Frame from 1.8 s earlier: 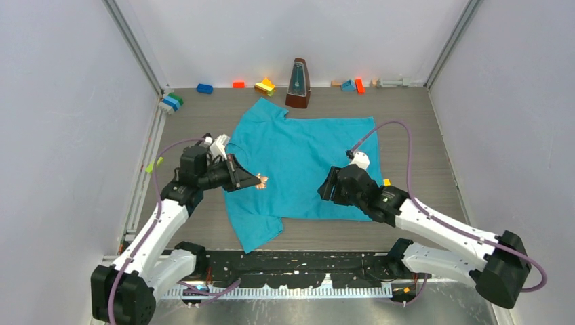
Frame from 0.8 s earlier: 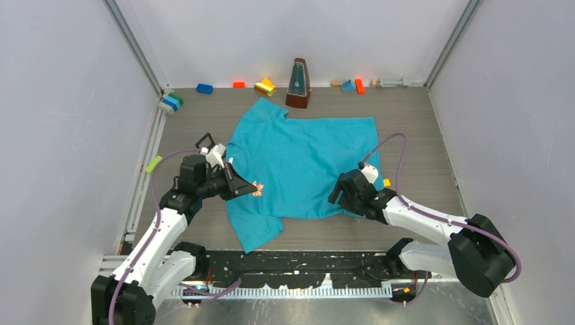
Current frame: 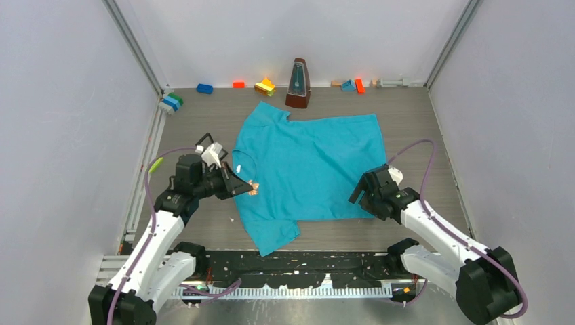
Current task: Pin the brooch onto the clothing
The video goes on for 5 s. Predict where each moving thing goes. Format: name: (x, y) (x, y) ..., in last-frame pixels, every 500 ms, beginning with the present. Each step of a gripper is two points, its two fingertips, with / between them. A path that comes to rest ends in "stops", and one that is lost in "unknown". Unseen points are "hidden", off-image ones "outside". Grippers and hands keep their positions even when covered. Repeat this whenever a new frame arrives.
orange-gold brooch: (253, 188) (250, 177) (246, 173) (244, 173) (244, 173) (246, 188) (254, 196) (257, 199) stops
robot's left gripper: (250, 187)/(251, 186) (247, 173)/(248, 173) (243, 172)/(244, 172) (242, 172)/(243, 172) (242, 173)/(243, 173) (243, 187)/(244, 186) (251, 195)/(252, 195) (254, 197)/(255, 197) stops
robot's right gripper: (351, 200)/(371, 211) (333, 183)/(349, 190) (282, 187)/(293, 187) (272, 195)/(281, 194) (271, 195)/(276, 195) (271, 195)/(272, 195) (271, 196)/(271, 196) (273, 198)/(273, 198) (271, 197)/(271, 197) (267, 194)/(267, 194) (265, 195)/(266, 195)

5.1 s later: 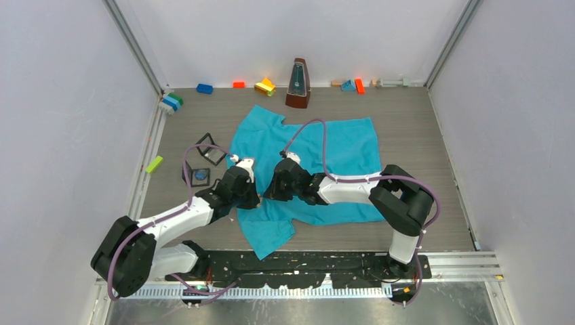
robot's right gripper: (265, 195)/(266, 195) (265, 200)/(265, 200) (267, 196)/(267, 196) (266, 195)/(266, 195) (263, 200)/(263, 200) (263, 202)/(263, 202) (262, 202)/(267, 201) (267, 202)/(278, 199) (267, 207)/(274, 205) (266, 208)/(267, 208) (264, 211)/(264, 211)

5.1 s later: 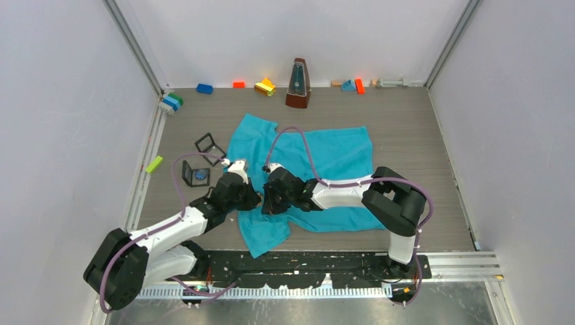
robot's right gripper: (264, 212)/(264, 212) (262, 213)/(263, 213) (262, 208)/(270, 205) (277, 207)/(290, 202) (267, 205)/(277, 201) (267, 207)/(268, 207) (264, 209)/(264, 209) stops

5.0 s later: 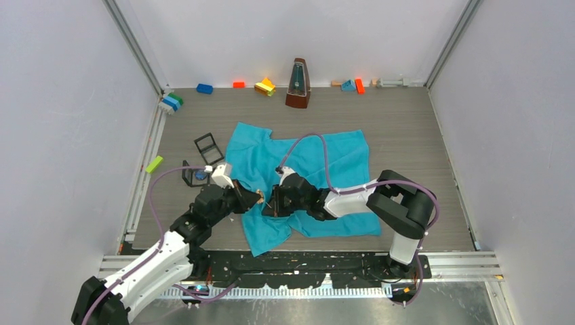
teal T-shirt: (296, 186) (297, 186) (299, 187) (305, 188) (310, 190) stops
orange-gold brooch: (261, 196) (263, 196) (264, 197) (268, 194) (271, 192) stops
robot's left gripper: (258, 194)/(259, 194) (262, 196)/(263, 196) (263, 195)/(264, 195) (268, 187)/(268, 187) (273, 188)/(273, 188) stops
robot's right gripper: (264, 213)/(264, 213) (265, 207)/(271, 206) (276, 190)/(289, 188) (288, 194)/(297, 188) (283, 196)/(290, 189) (280, 195)/(285, 189) (279, 197)/(284, 190) (277, 197)/(280, 192) (275, 194)/(278, 191) stops

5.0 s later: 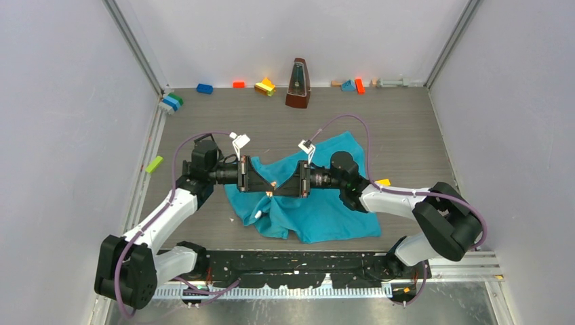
robot's left gripper: (274, 188)/(274, 188) (274, 187)/(274, 188) (273, 189)/(273, 189) (272, 191)/(273, 191) (263, 192)/(272, 192) (222, 174)/(245, 171) (191, 178)/(213, 174) (193, 174)/(210, 171) stops
robot's right gripper: (275, 191)/(276, 190) (276, 189)/(277, 188) (276, 189)/(277, 189) (278, 191)/(280, 189) (281, 190)/(288, 186) (301, 180)/(314, 176) (315, 187)/(328, 184) (318, 191)/(331, 188) stops

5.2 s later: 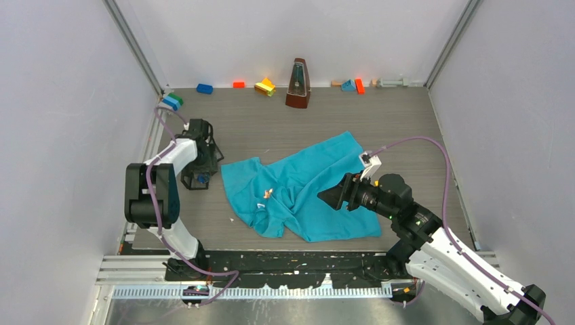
blue round brooch: (202, 178) (203, 177) (210, 174) (248, 188) (285, 211) (286, 215) stops
robot's left gripper: (193, 176)/(211, 173) (198, 178)/(210, 176) (204, 171)/(216, 169) (259, 180)/(266, 180) (288, 206)/(288, 208) (288, 216)/(286, 218) (290, 216)/(287, 219) (288, 218)/(284, 220) (287, 222)/(283, 223) (286, 224)/(282, 225) (292, 218)/(289, 219)
robot's right gripper: (319, 194)/(331, 191) (319, 194)/(331, 191) (319, 195)/(331, 192) (308, 200)/(316, 191) (287, 216)/(290, 203) (293, 217)/(294, 203) (289, 216)/(288, 207) (286, 216)/(285, 207) (285, 217)/(284, 211) (285, 220)/(283, 214) (292, 219)/(291, 207)

